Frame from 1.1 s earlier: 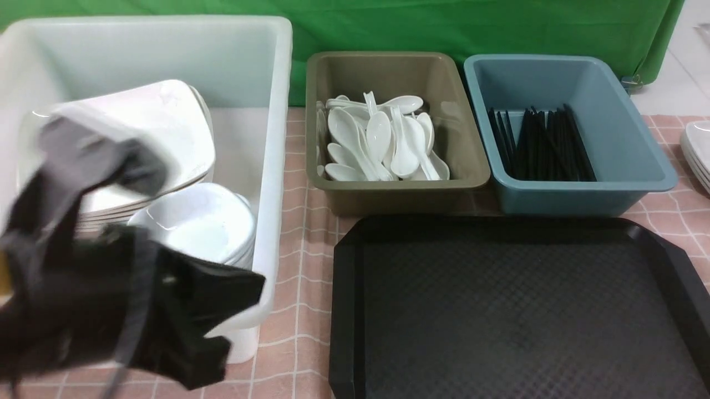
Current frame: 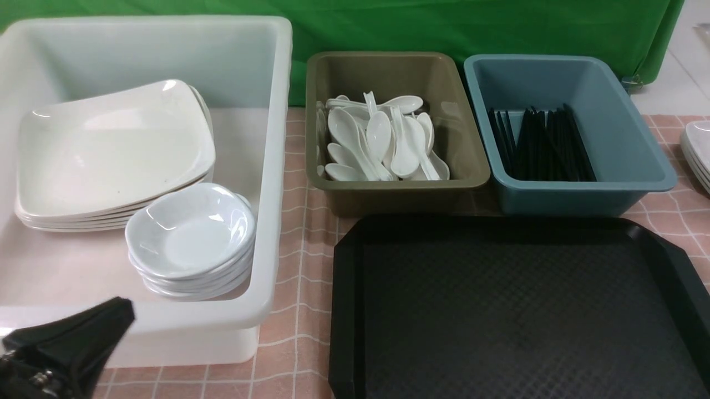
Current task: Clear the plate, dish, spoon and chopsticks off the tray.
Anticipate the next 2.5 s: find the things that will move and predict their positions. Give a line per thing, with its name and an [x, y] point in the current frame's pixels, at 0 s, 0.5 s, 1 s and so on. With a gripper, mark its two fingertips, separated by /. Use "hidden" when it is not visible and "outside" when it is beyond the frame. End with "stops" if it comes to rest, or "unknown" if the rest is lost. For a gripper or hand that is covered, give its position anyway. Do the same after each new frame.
robot's left gripper: [124, 307]/[125, 307] [21, 324]/[22, 324] outside [5, 349]/[6, 349] stops

